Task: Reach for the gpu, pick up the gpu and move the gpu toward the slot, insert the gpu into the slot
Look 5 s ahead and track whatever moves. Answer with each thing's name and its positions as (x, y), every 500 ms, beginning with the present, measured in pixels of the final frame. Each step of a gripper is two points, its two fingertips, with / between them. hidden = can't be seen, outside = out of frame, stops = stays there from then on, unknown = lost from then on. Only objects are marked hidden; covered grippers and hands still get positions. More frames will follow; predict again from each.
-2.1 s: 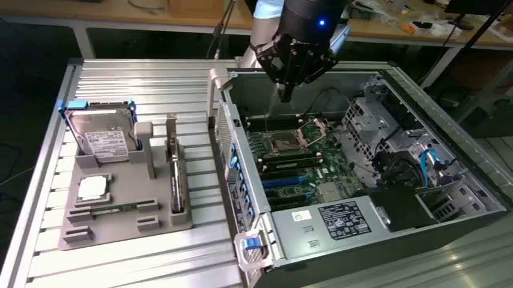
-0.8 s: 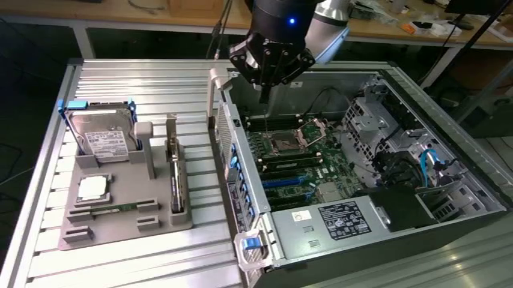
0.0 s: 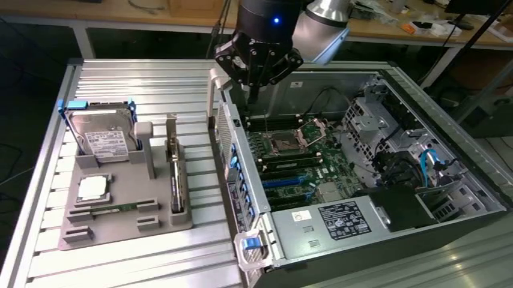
gripper: (252, 100)/(252, 100) (242, 100)/(242, 100) (235, 101)/(235, 101) (227, 101)/(226, 101) (219, 102)/(219, 102) (212, 102)/(211, 102) (203, 103)/(202, 103) (194, 104)/(194, 104) (186, 104)/(185, 104) (178, 105)/(178, 105) (170, 105)/(170, 105)

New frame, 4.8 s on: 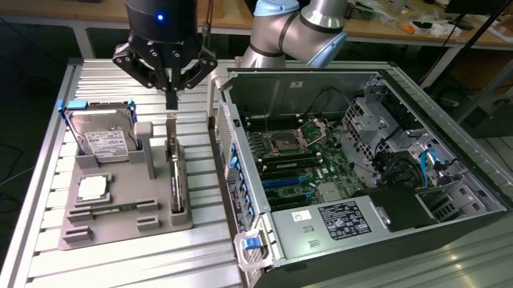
gripper: (173, 105)/(173, 105) (168, 105)/(168, 105) (168, 105)/(168, 105) (168, 105)/(168, 105) (169, 106)/(166, 106) (177, 105)/(159, 105) (184, 104)/(151, 104) (186, 104)/(147, 104) (185, 109)/(146, 110) (185, 118)/(146, 119) (186, 125)/(147, 127)

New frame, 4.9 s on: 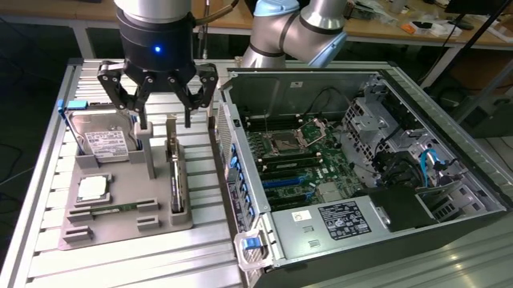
gripper: (186, 123)/(147, 125) (186, 130)/(148, 132) (187, 135)/(149, 137) (187, 140)/(150, 142) (187, 144)/(150, 146) (187, 148)/(151, 150) (187, 151)/(152, 153) (188, 155)/(153, 157) (188, 161)/(153, 163) (188, 166)/(154, 168) (190, 169)/(157, 172)

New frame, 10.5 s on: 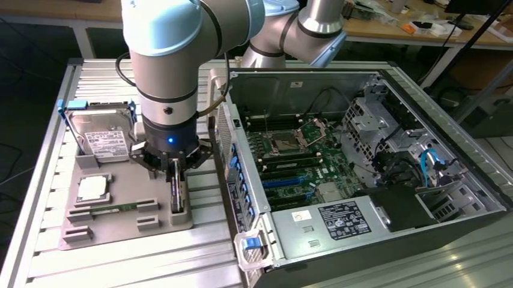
graphics card: (176, 173) (176, 173) (175, 173) (174, 172) (174, 170) (173, 167) (172, 164) (172, 160) (171, 155) (171, 151) (170, 146)
gripper: (181, 177)/(171, 177) (181, 177)/(171, 177) (181, 177)/(171, 177) (180, 174)/(170, 175) (180, 173)/(170, 173) (180, 169)/(169, 170) (180, 166)/(169, 167) (179, 162)/(168, 162) (179, 157)/(168, 158) (178, 153)/(167, 153) (178, 147)/(166, 148)

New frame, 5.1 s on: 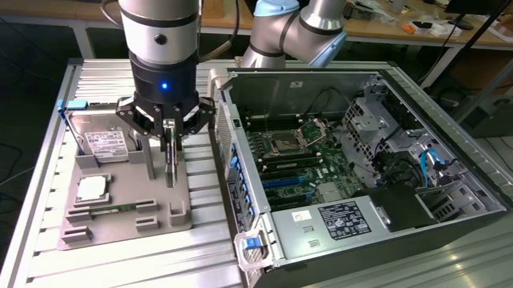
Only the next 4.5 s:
graphics card: (170, 146) (170, 140) (169, 134) (169, 129) (168, 124) (168, 117) (167, 110) (166, 105) (166, 100) (166, 96)
gripper: (178, 146)/(166, 147) (177, 140)/(165, 140) (177, 134)/(164, 134) (176, 128)/(164, 128) (176, 123)/(163, 123) (176, 118)/(162, 118) (175, 111)/(162, 111) (175, 105)/(161, 105) (174, 99)/(160, 99) (177, 94)/(162, 94)

